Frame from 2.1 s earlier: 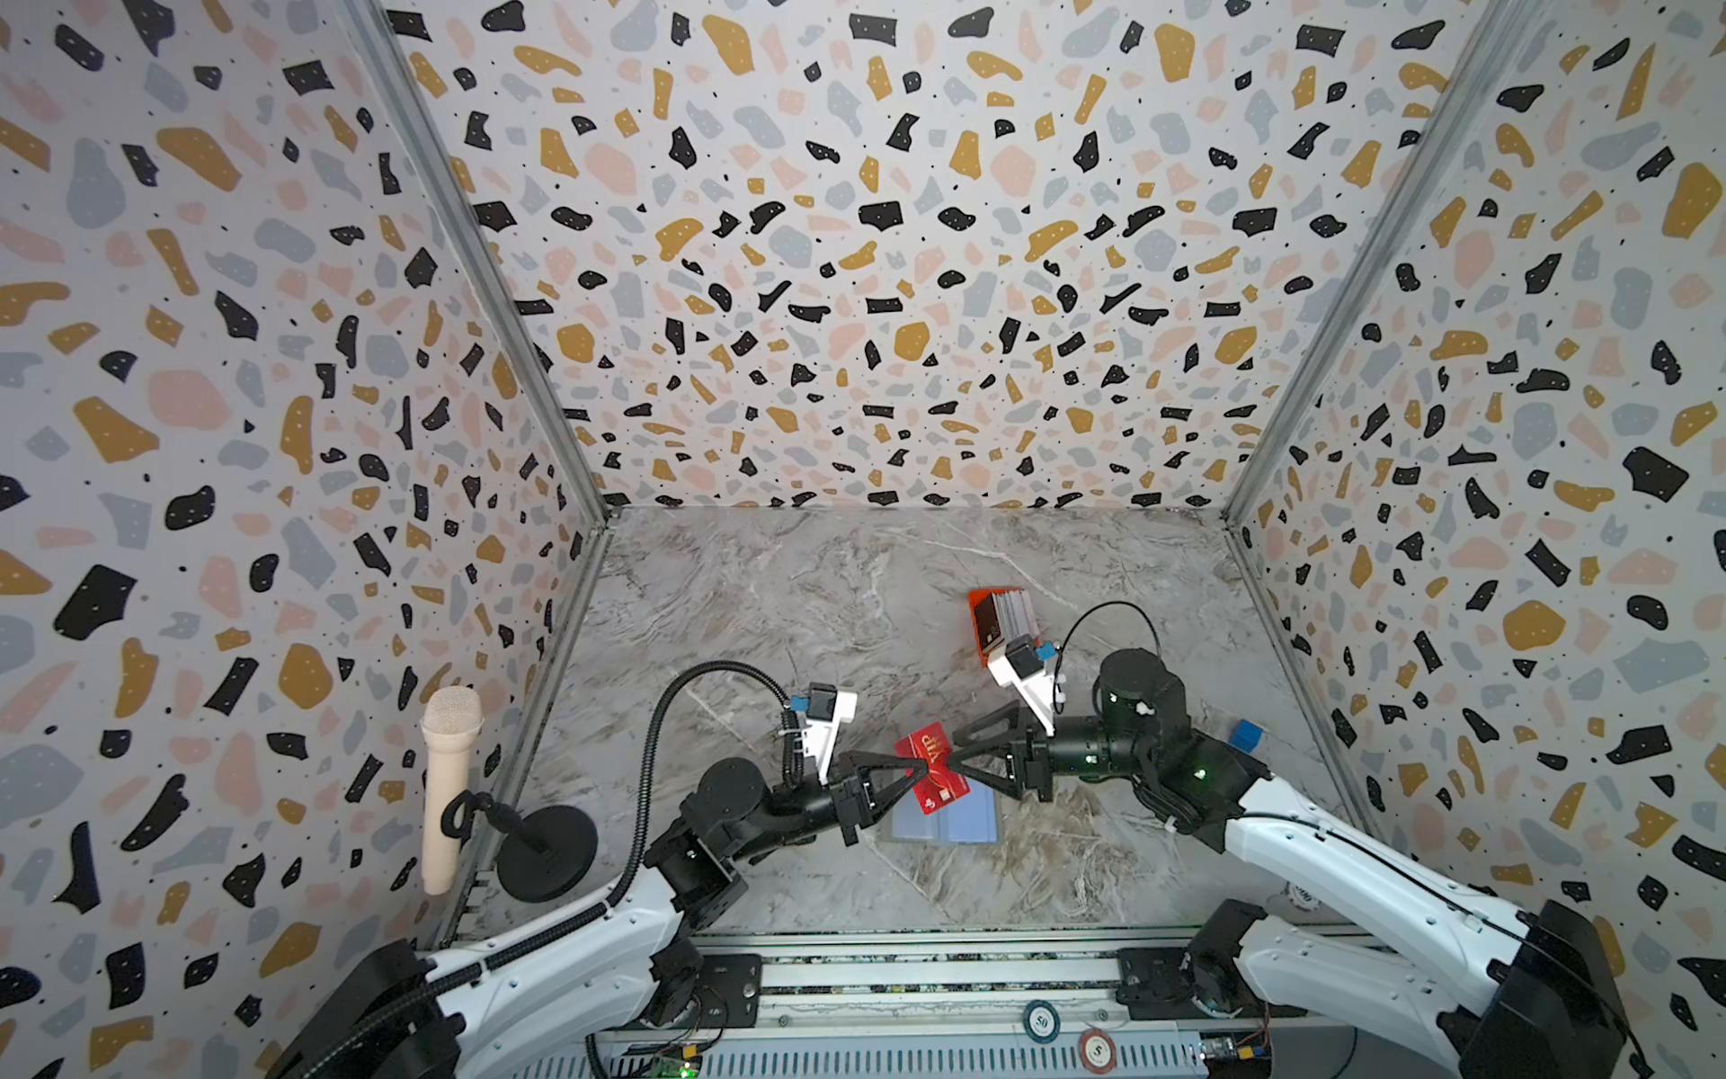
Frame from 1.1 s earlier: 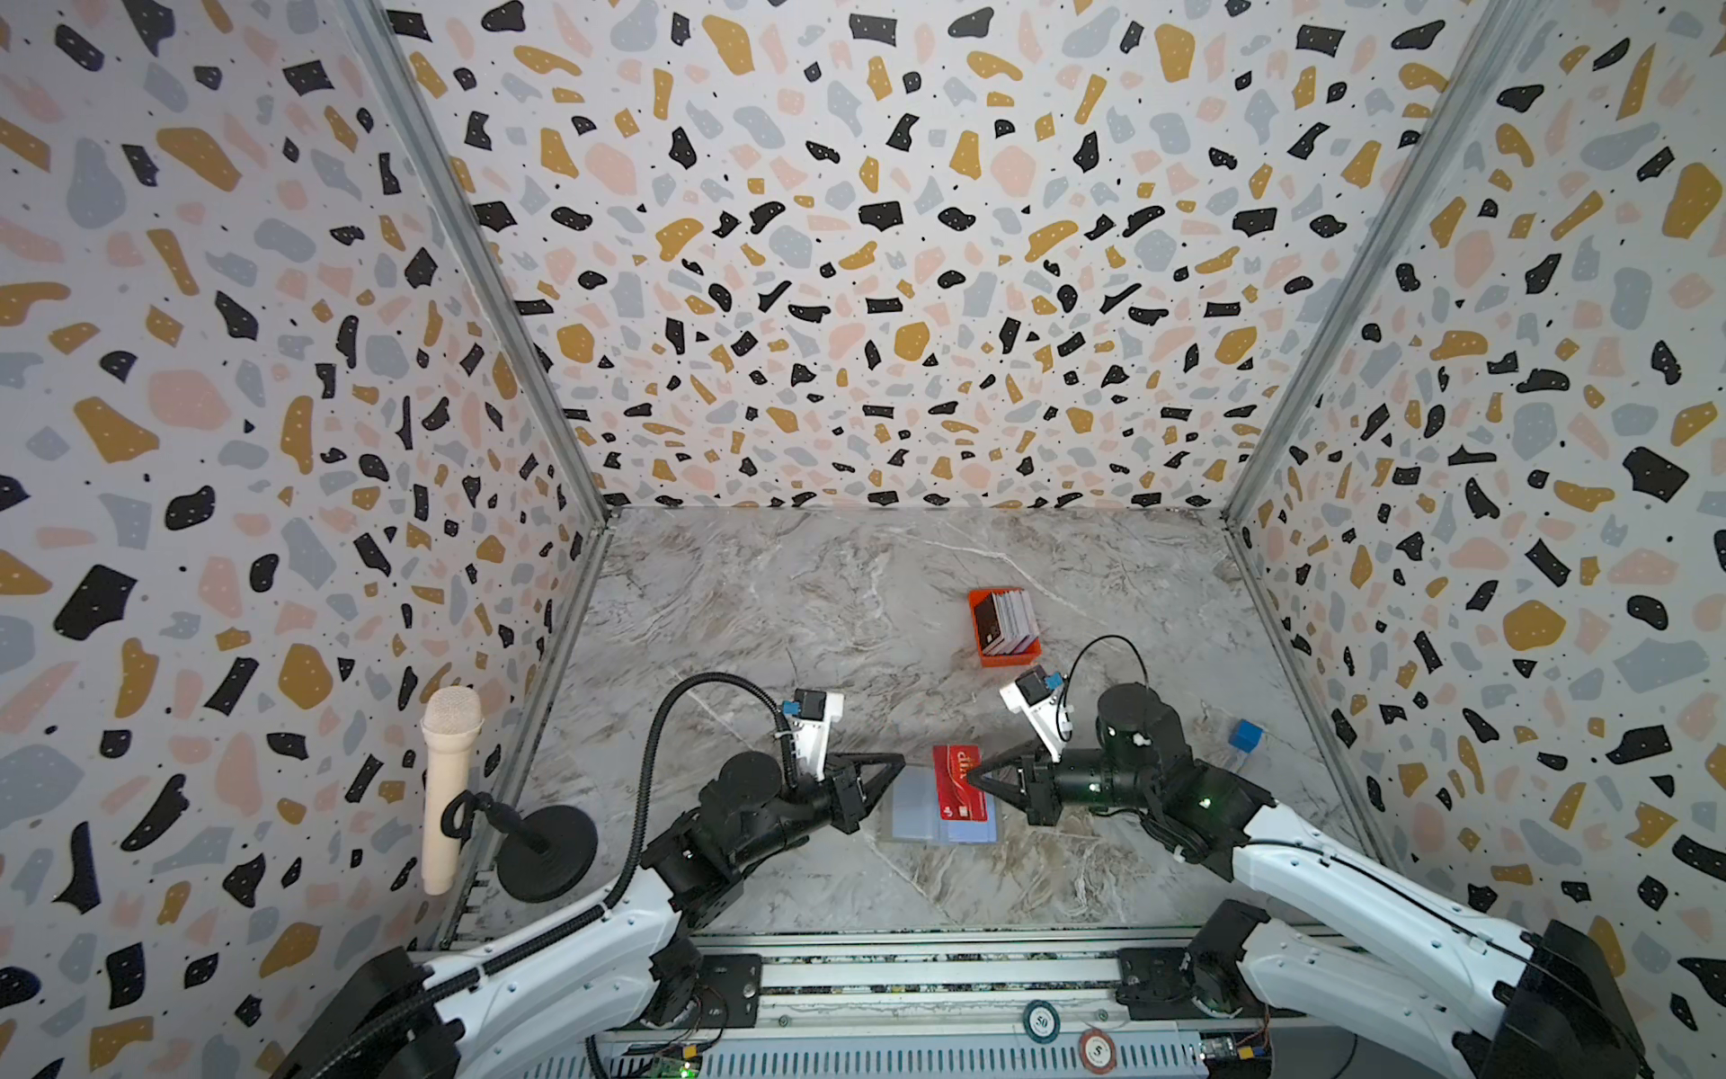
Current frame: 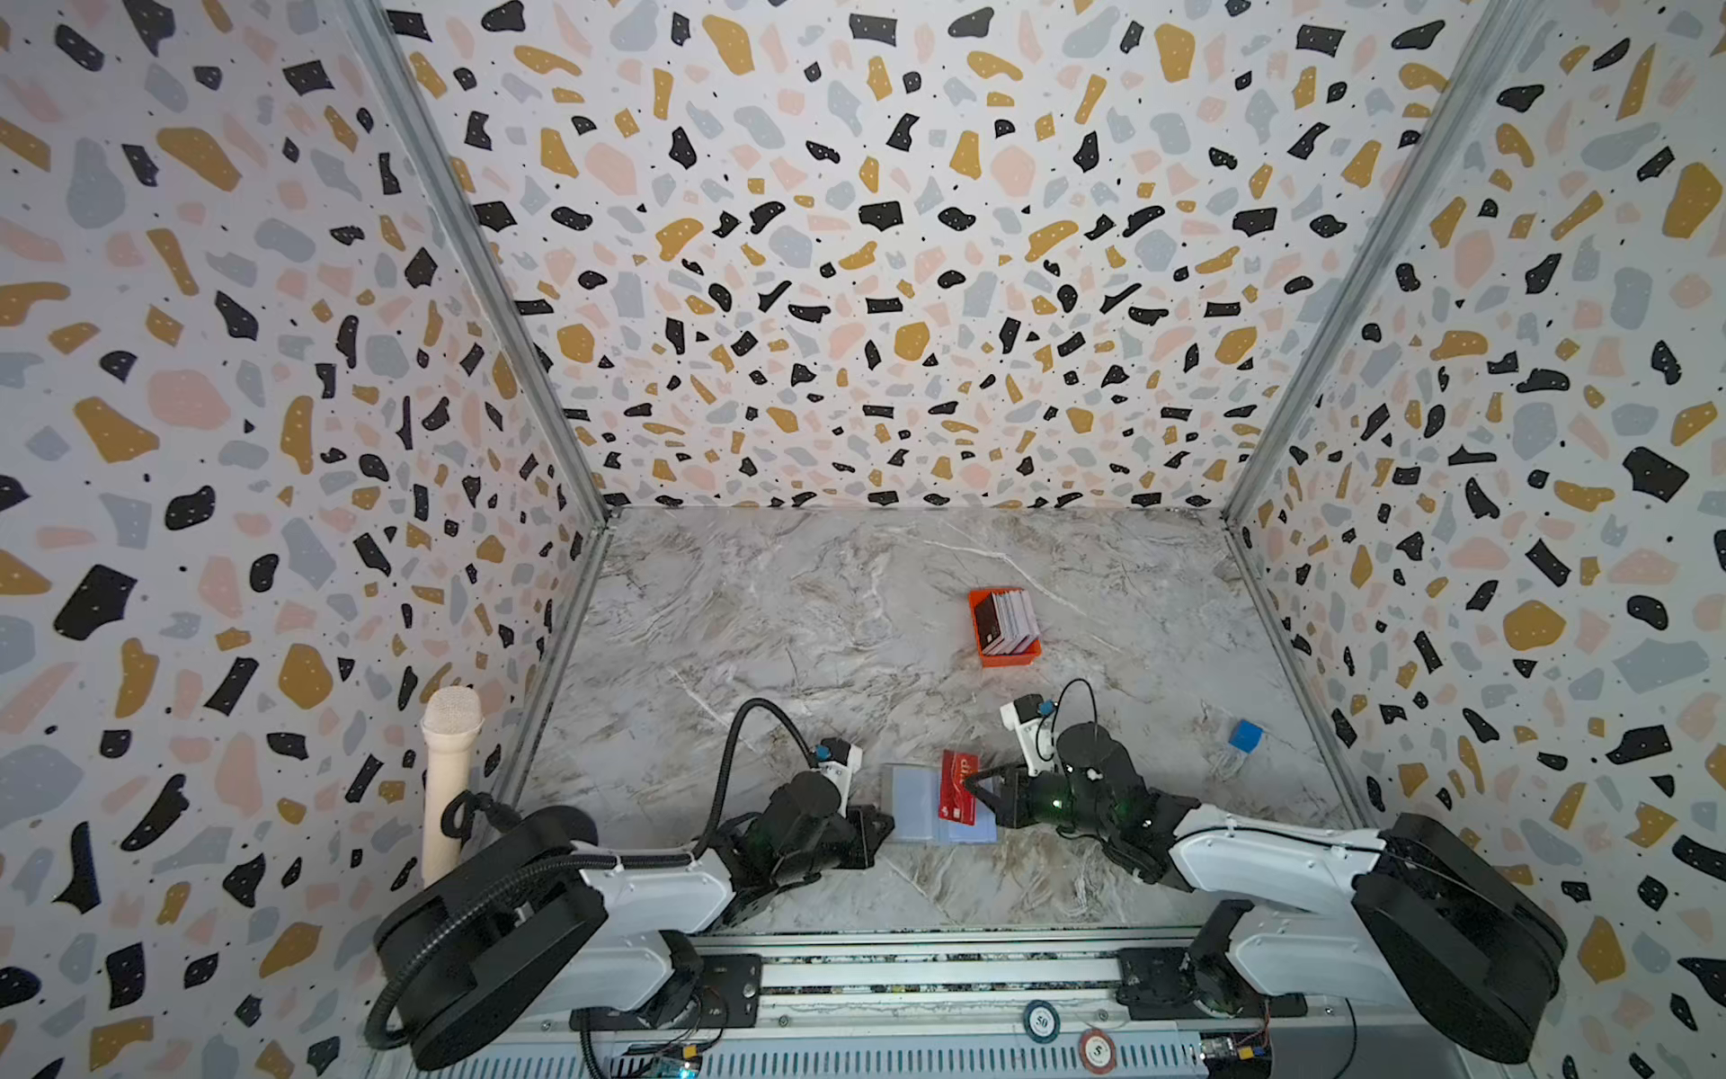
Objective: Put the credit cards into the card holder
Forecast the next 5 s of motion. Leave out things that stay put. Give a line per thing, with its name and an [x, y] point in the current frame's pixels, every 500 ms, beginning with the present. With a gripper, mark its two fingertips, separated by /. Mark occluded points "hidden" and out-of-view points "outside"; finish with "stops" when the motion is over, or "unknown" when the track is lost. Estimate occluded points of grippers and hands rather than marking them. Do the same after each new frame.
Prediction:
red credit card: [957, 788] [952, 788] [949, 789] [949, 793] [947, 796] [944, 805] [940, 808] [934, 809] [923, 808] stops
robot's right gripper: [966, 781]/[967, 781] [961, 781]/[962, 781] [959, 783]/[960, 783] [959, 790]/[959, 790] [958, 791]/[958, 791] [952, 800]/[953, 800] [950, 805]/[950, 805] [942, 804]/[942, 805] [936, 806]/[937, 807] [917, 799]/[917, 799] [910, 796]/[936, 796]

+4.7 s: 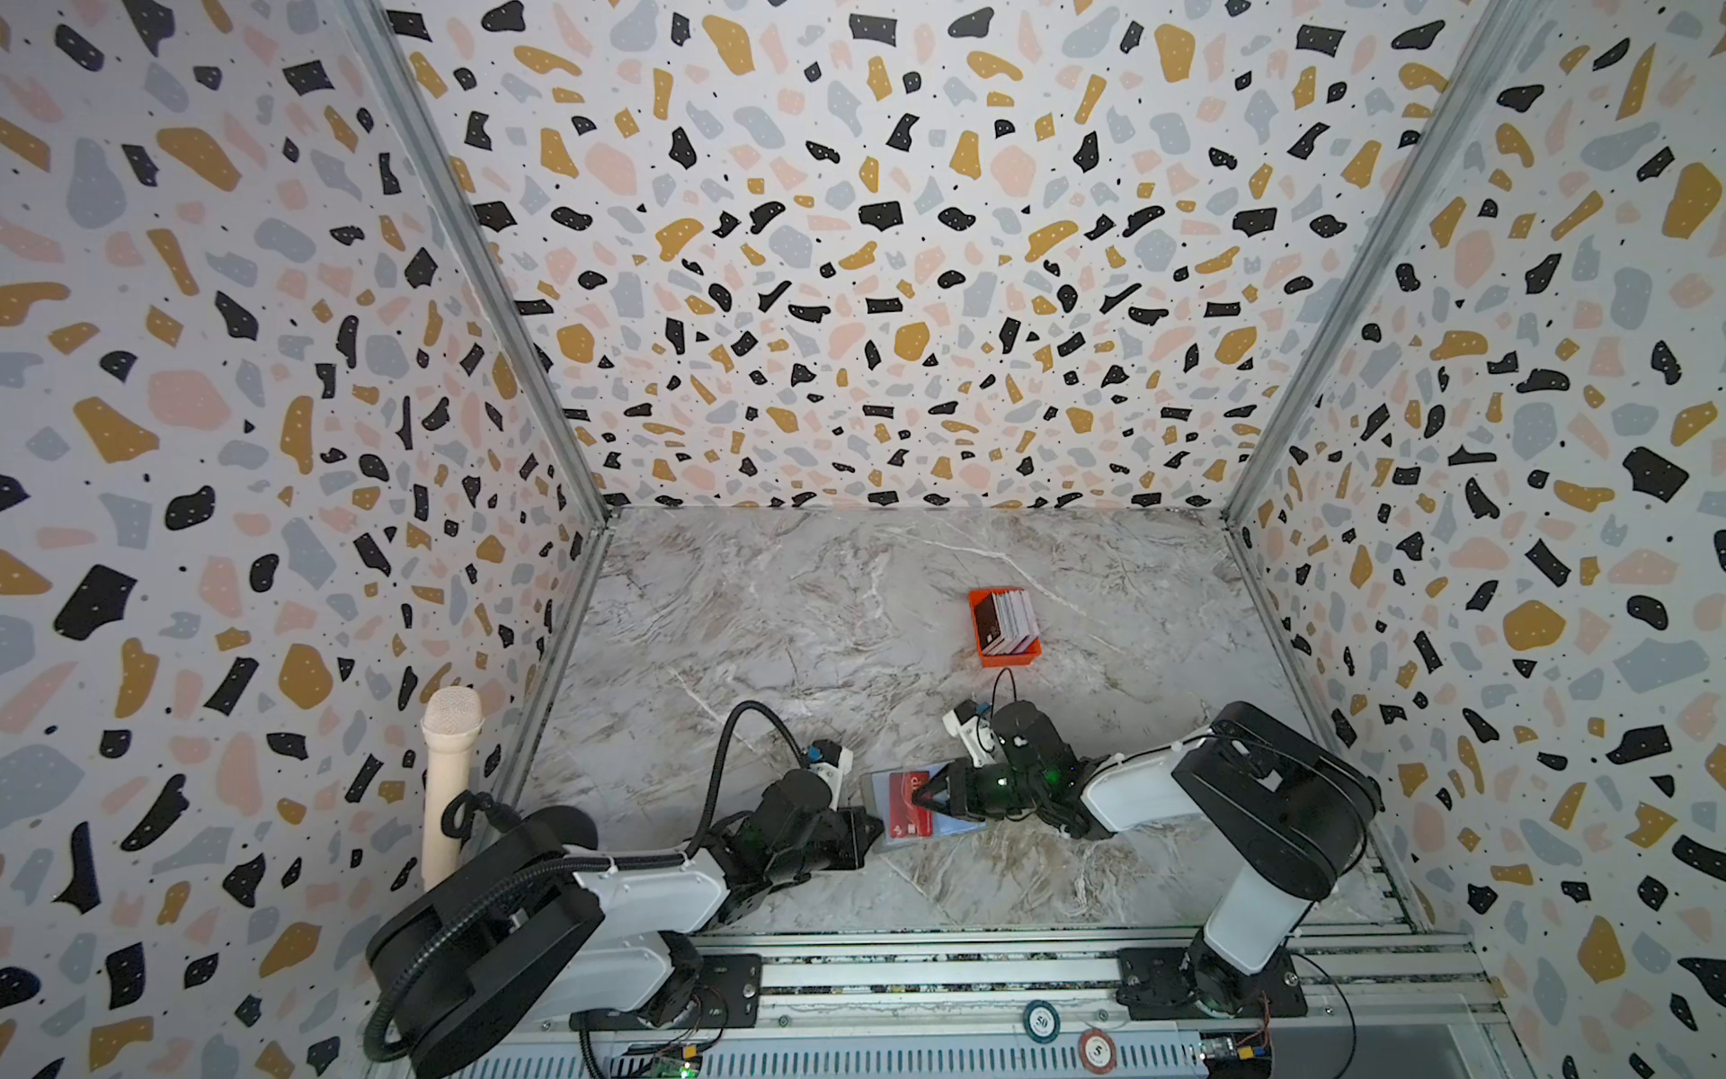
robot's left gripper: [881, 827]/[881, 827] [879, 818]/[879, 818] [870, 813]/[870, 813] [879, 806]/[879, 806] [879, 807]/[880, 807] [881, 808]/[881, 808] [880, 781]/[881, 781] [902, 798]/[903, 798] [911, 802]/[911, 802] stops
robot's right gripper: [913, 798]/[922, 800] [920, 791]/[944, 789] [939, 777]/[939, 777] [927, 787]/[927, 787] [933, 790]/[933, 789] [928, 808]/[929, 808] [933, 776]/[948, 769] [948, 787]/[972, 777] [949, 790]/[975, 779] [934, 793]/[959, 782] [916, 789]/[941, 779]

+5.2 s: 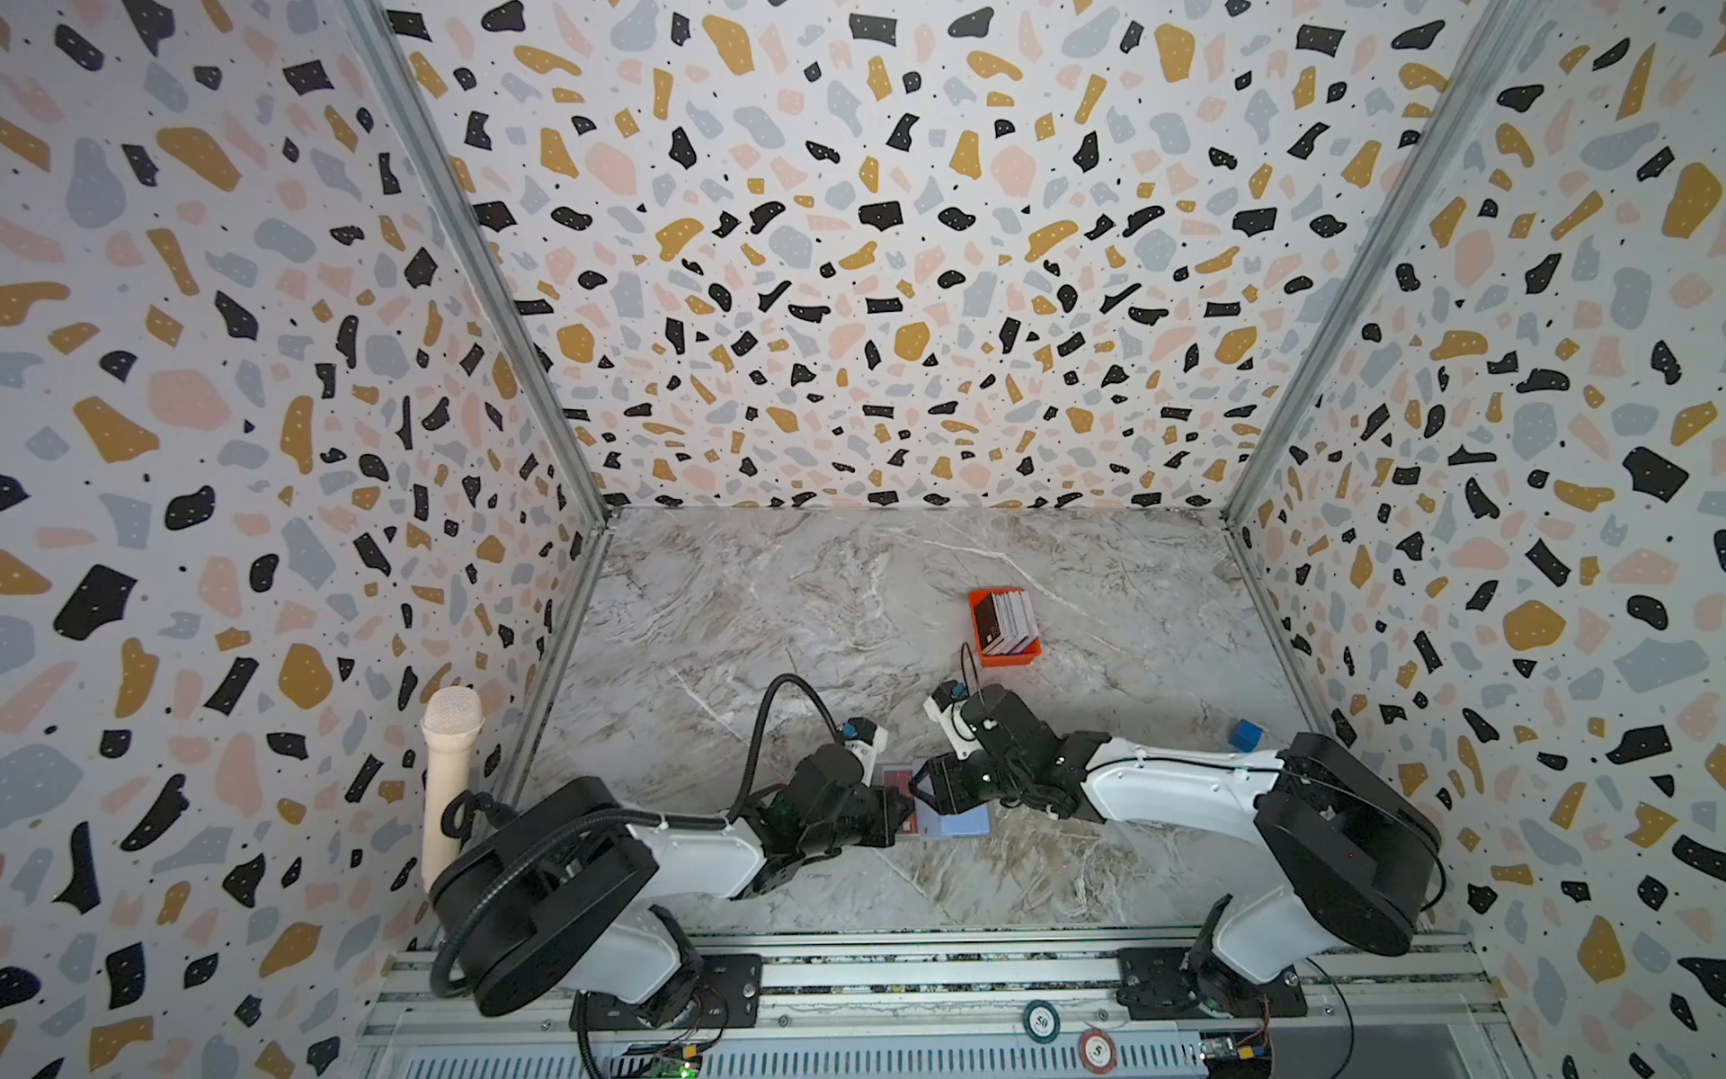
black credit card: [987, 620] [987, 620] [987, 620] [987, 620] [987, 620] [998, 620] [1014, 612] [1021, 608] stops
orange card tray: [1003, 626] [1003, 626] [1003, 626] [1003, 626] [1003, 626] [1016, 626] [1033, 626] [1037, 628] [1044, 629] [1049, 629] [1076, 623]
robot's left gripper: [912, 805]/[912, 805] [869, 768]/[876, 767] [870, 778]/[885, 777] [863, 791]/[879, 789] stops
robot's right gripper: [910, 788]/[934, 779] [885, 792]/[910, 781] [965, 645]/[1010, 640] [982, 618]/[1039, 613] [980, 626]/[1033, 618] [998, 622]/[1050, 609] [1021, 610]/[1074, 598] [1031, 605]/[1074, 594] [1043, 601]/[1068, 594] stops

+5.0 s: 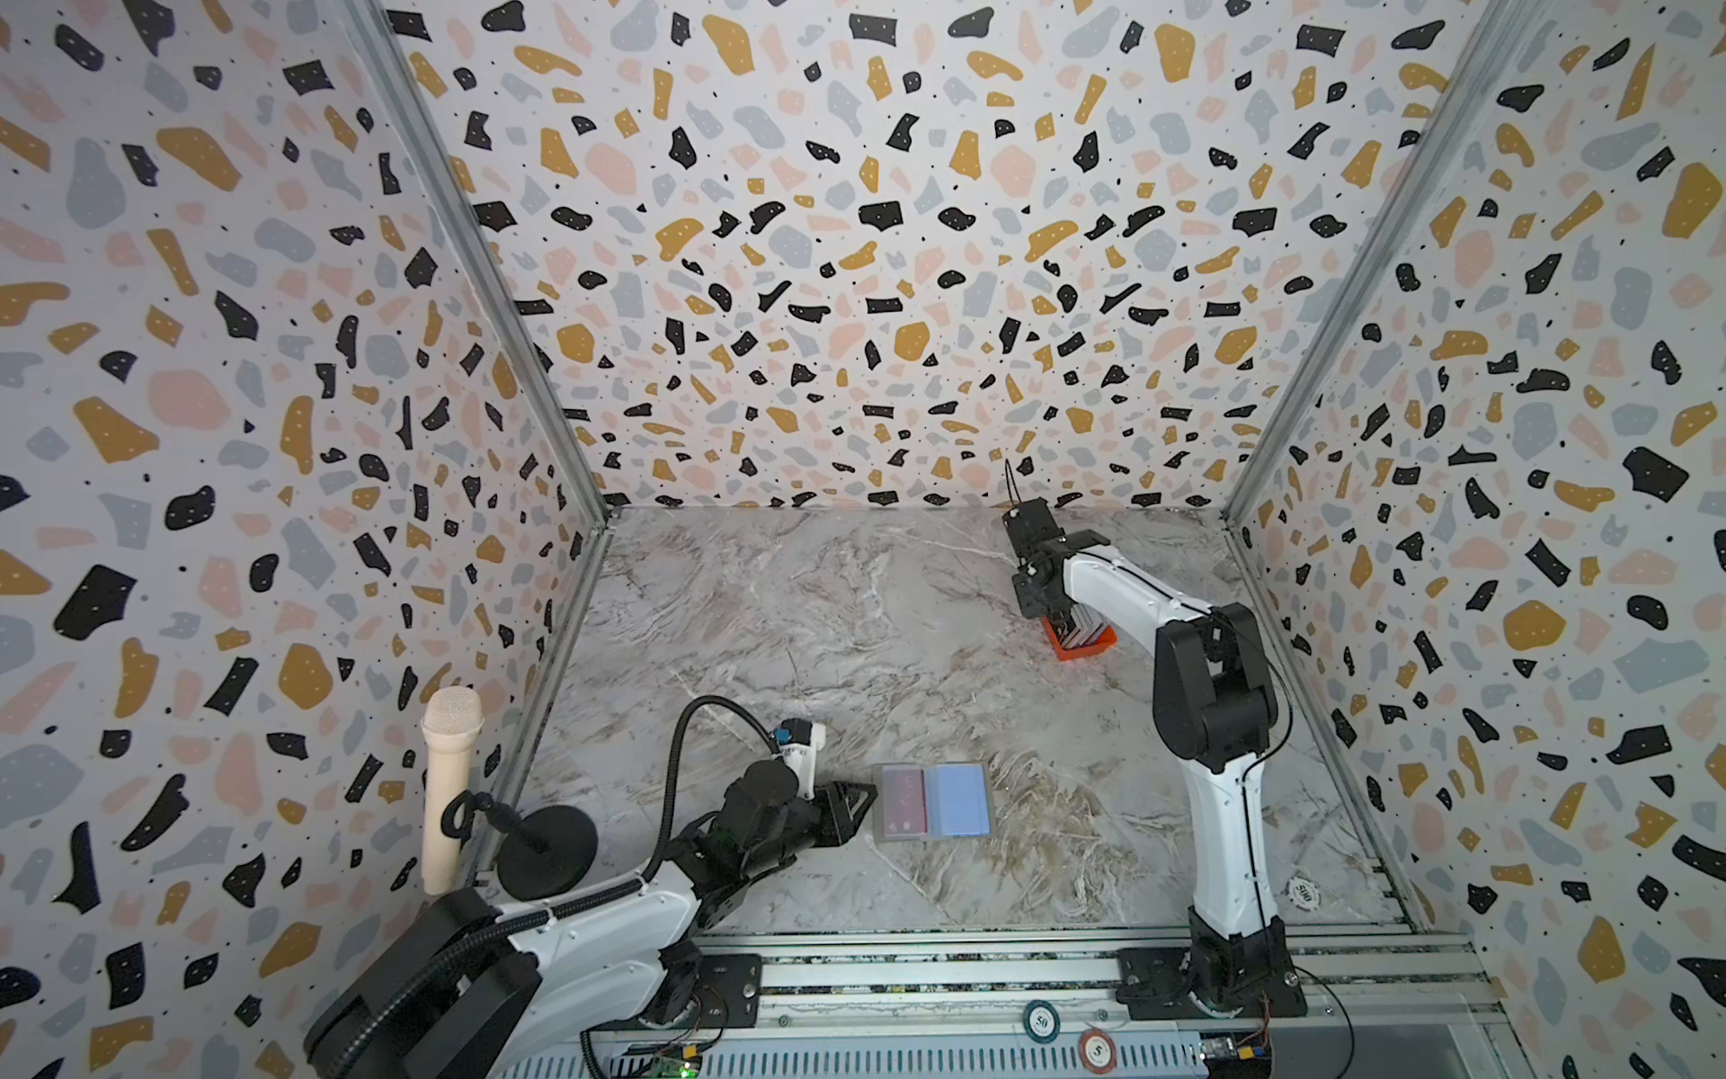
black credit card: [1027, 596] [1036, 583] [1019, 593] [964, 639] [925, 681] [912, 717] [898, 753] [900, 771] [901, 774] [937, 757] [947, 760]
robot's left gripper: [859, 793]/[875, 791] [859, 791]/[875, 789] [863, 788]/[881, 786] [868, 737]/[883, 737] [869, 704]/[874, 709] [866, 702]/[866, 706] [876, 722]/[876, 722] [888, 742]/[888, 742] [891, 744]/[891, 744] [881, 742]/[889, 746] [892, 796]/[892, 796]
robot's right gripper: [1055, 596]/[1055, 596] [1059, 582]/[1060, 581] [1060, 577]/[1060, 577] [985, 594]/[986, 594] [926, 672]/[927, 672] [901, 700]/[901, 699] [946, 735]/[955, 717] [932, 784]/[935, 768] [919, 775]/[920, 766] [946, 758]/[946, 758] [972, 782]/[972, 782]

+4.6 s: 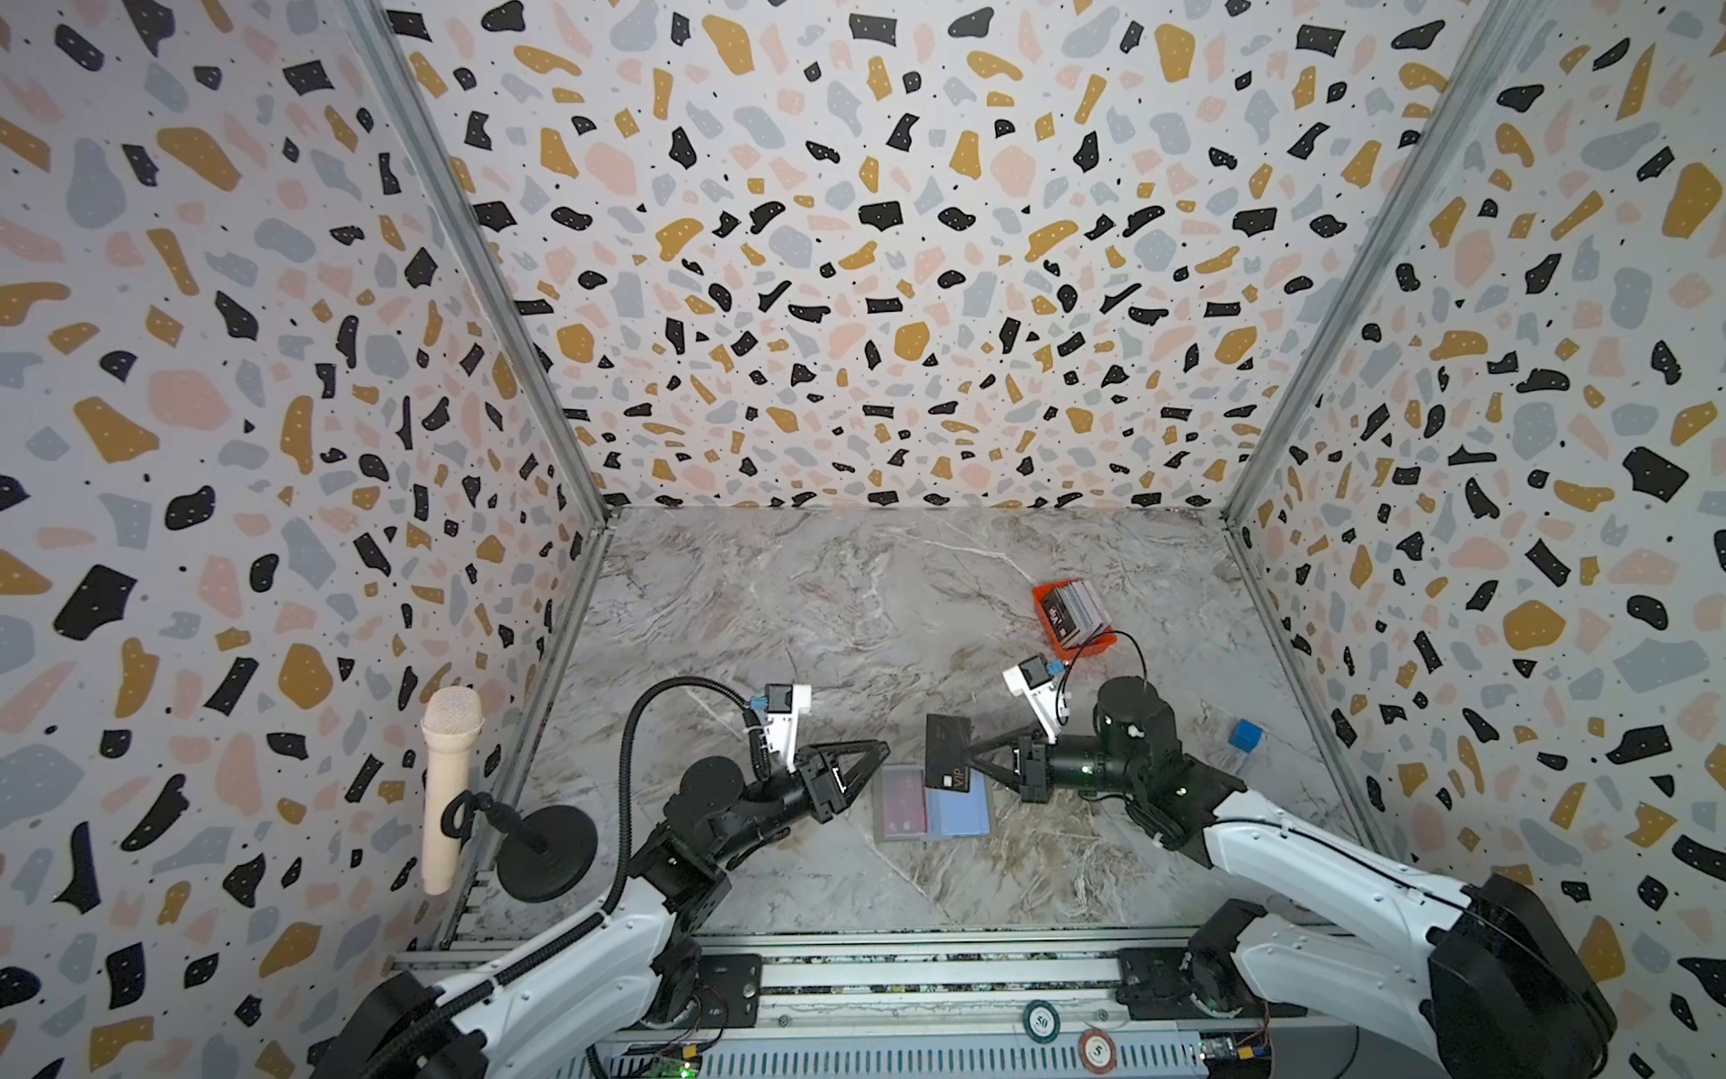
black credit card: [947, 753] [947, 762] [947, 772] [945, 781] [941, 788] [937, 801] stops
robot's left gripper: [878, 746]/[887, 748] [889, 795]/[889, 795] [888, 801]/[888, 801] stops
robot's right gripper: [962, 757]/[963, 757] [969, 781]/[970, 781] [961, 782]/[961, 782] [958, 784]/[958, 784] [952, 790]/[953, 790] [950, 806]/[950, 806] stops

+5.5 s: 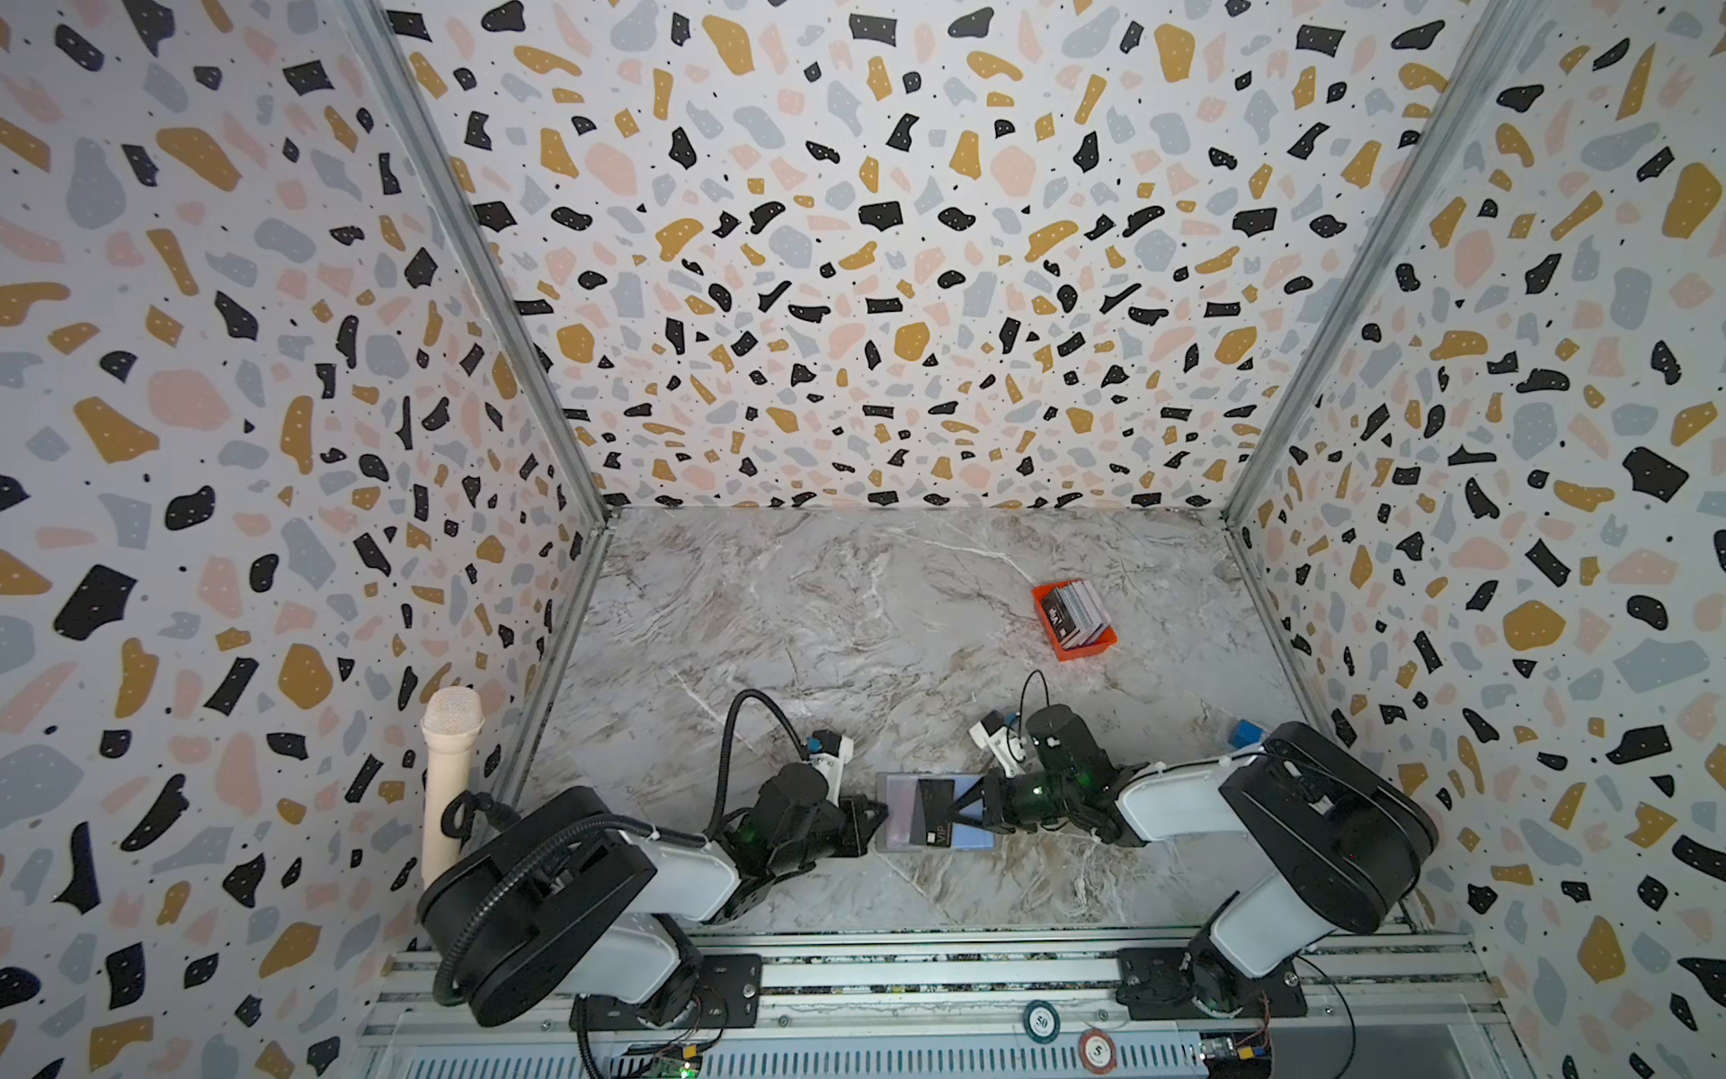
black credit card: [930, 812] [941, 815] [928, 812] [916, 812] [906, 812] stops
robot's right gripper: [947, 816]/[948, 816] [955, 818]/[955, 818] [942, 816]/[942, 816] [924, 815]/[925, 815] [920, 816]/[921, 816] [912, 814]/[912, 814] [912, 812]/[913, 812] [911, 809]/[924, 809] [927, 810]/[928, 810] [916, 812]/[917, 812] [916, 797]/[926, 794]

